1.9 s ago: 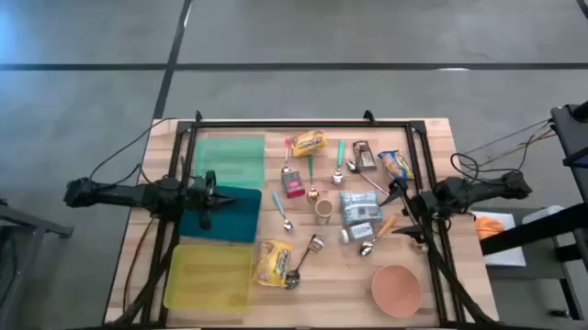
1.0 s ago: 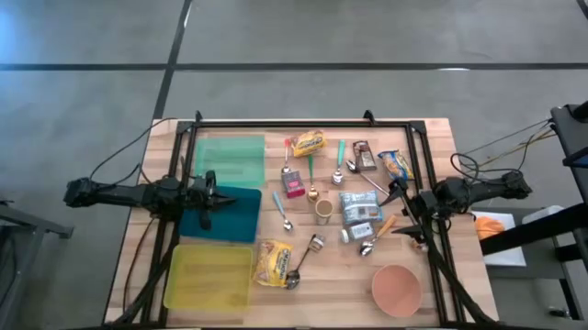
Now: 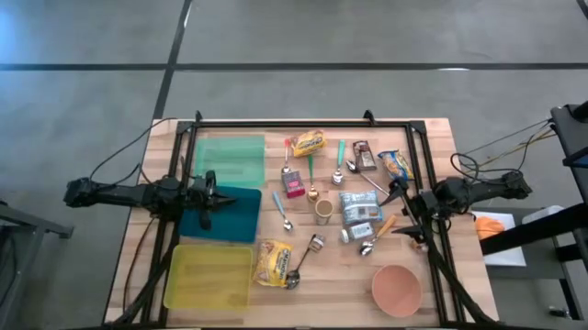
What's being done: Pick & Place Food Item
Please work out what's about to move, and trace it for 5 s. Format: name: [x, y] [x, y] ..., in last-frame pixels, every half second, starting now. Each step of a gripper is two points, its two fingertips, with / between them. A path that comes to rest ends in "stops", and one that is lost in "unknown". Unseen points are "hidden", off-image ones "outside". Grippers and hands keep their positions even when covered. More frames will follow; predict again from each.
robot's left gripper: [237, 201]/[237, 201] [237, 201]/[237, 201] [229, 184]/[229, 185] [233, 183]/[233, 183] [242, 181]/[242, 181] [242, 181]/[242, 181] [242, 182]/[242, 183] stops
robot's right gripper: [390, 232]/[378, 207] [388, 203]/[380, 181] [376, 202]/[375, 186] [374, 200]/[373, 187] [372, 198]/[372, 190] [368, 194]/[379, 192] [367, 199]/[381, 196] [370, 209]/[386, 205] [366, 211]/[379, 210] [370, 211]/[376, 211] [371, 212]/[372, 212]

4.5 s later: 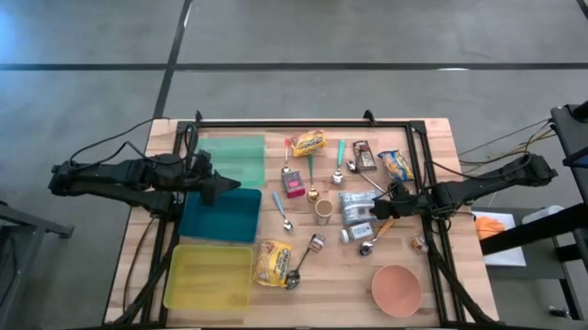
light blue snack bag: [360, 207] [362, 204] [364, 201] [362, 203] [344, 224] [326, 240] [310, 240] [293, 239] [287, 239] [286, 239] [281, 234]
robot's left gripper: [241, 184]/[241, 184] [241, 186]/[241, 186] [241, 186]/[242, 186] [243, 180]/[243, 180] [257, 193]/[258, 196] [272, 193]/[270, 204] [286, 205]/[281, 219] [289, 208]/[280, 223] [297, 214]/[288, 227] [292, 219]/[290, 222] [290, 222]/[290, 222]
robot's right gripper: [370, 211]/[376, 211] [371, 212]/[372, 212] [375, 209]/[375, 209] [370, 202]/[370, 202] [356, 225]/[356, 225] [332, 242]/[332, 242] [305, 234]/[305, 234] [295, 237]/[295, 237] stops

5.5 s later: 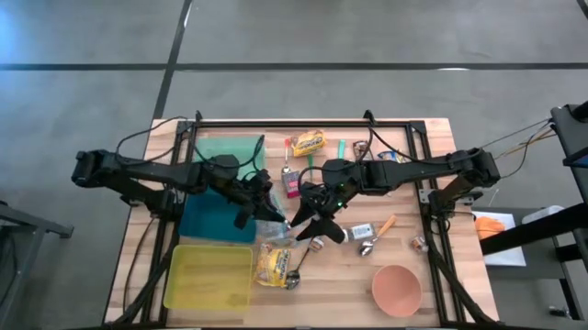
light blue snack bag: [273, 227] [248, 222] [223, 217] [202, 213] [197, 214] stops
robot's left gripper: [283, 220]/[283, 220] [242, 191]/[242, 191] [218, 192]/[218, 192] [205, 196]/[205, 196] [194, 196]/[194, 196] [190, 198]/[190, 198] [192, 197]/[192, 197] [192, 195]/[195, 196] [188, 193]/[199, 197] [192, 192]/[206, 197] [254, 185]/[264, 192]
robot's right gripper: [297, 239]/[292, 227] [303, 230]/[300, 216] [309, 205]/[314, 192] [316, 199]/[321, 186] [324, 202]/[329, 188] [325, 204]/[330, 190] [326, 206]/[331, 192] [326, 206]/[331, 192] [327, 207]/[331, 192] [328, 206]/[333, 191] [350, 208]/[354, 193]

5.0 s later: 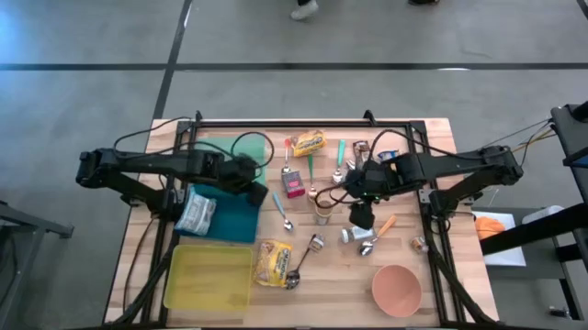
small bottle with white cap: [357, 233] [357, 233] [357, 233] [357, 233] [357, 233] [357, 233] [357, 234] [356, 228] [348, 217] [328, 218] [312, 219]
robot's left gripper: [254, 185]/[264, 192] [268, 185]/[276, 192] [269, 185]/[277, 193] [269, 185]/[278, 193] [269, 185]/[278, 193] [269, 185]/[278, 193] [269, 183]/[277, 191] [274, 185]/[281, 194] [297, 182]/[297, 199] [300, 187]/[295, 211] [300, 205]/[292, 226]
robot's right gripper: [350, 208]/[354, 193] [366, 226]/[366, 211] [364, 236]/[361, 221] [363, 236]/[360, 221] [362, 238]/[358, 224] [365, 238]/[361, 224] [364, 238]/[361, 227] [363, 237]/[363, 226] [354, 228]/[356, 219] [330, 227]/[332, 217] [320, 230]/[321, 220]

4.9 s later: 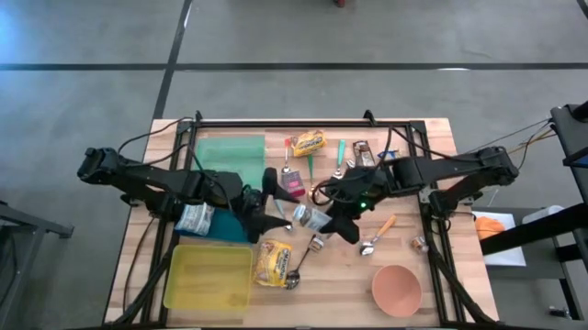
small bottle with white cap: [312, 218] [309, 223] [306, 228] [304, 232] [304, 232] [301, 225] [290, 191] [249, 153] [218, 149] [212, 149] [211, 149]
robot's left gripper: [300, 202]/[292, 223] [300, 211]/[291, 232] [299, 218]/[289, 239] [298, 222]/[290, 237] [297, 222]/[290, 237] [294, 212]/[288, 229] [284, 179]/[284, 194] [245, 146]/[254, 154] [208, 142]/[219, 146] [205, 141]/[216, 146] [203, 140]/[215, 144]
robot's right gripper: [321, 230]/[322, 221] [318, 240]/[316, 231] [315, 240]/[314, 231] [314, 241]/[312, 232] [314, 242]/[312, 231] [314, 242]/[312, 226] [326, 216]/[329, 198] [341, 205]/[349, 187] [345, 205]/[353, 186] [349, 206]/[358, 186] [350, 208]/[358, 188]

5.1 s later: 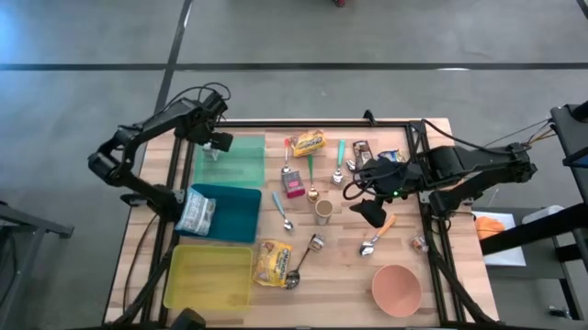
robot's left gripper: [202, 143]/[214, 147] [202, 142]/[213, 144] [200, 142]/[214, 144] [198, 142]/[215, 145] [231, 148]/[244, 156] [255, 167]/[266, 178] [256, 171]/[266, 183] [257, 175]/[266, 188] stops
robot's right gripper: [350, 208]/[358, 188] [350, 208]/[358, 188] [350, 208]/[358, 188] [350, 209]/[358, 188] [351, 204]/[358, 182] [337, 216]/[338, 192] [325, 218]/[325, 195] [325, 218]/[326, 196] [323, 219]/[323, 198] [320, 221]/[322, 200] [328, 210]/[335, 192]

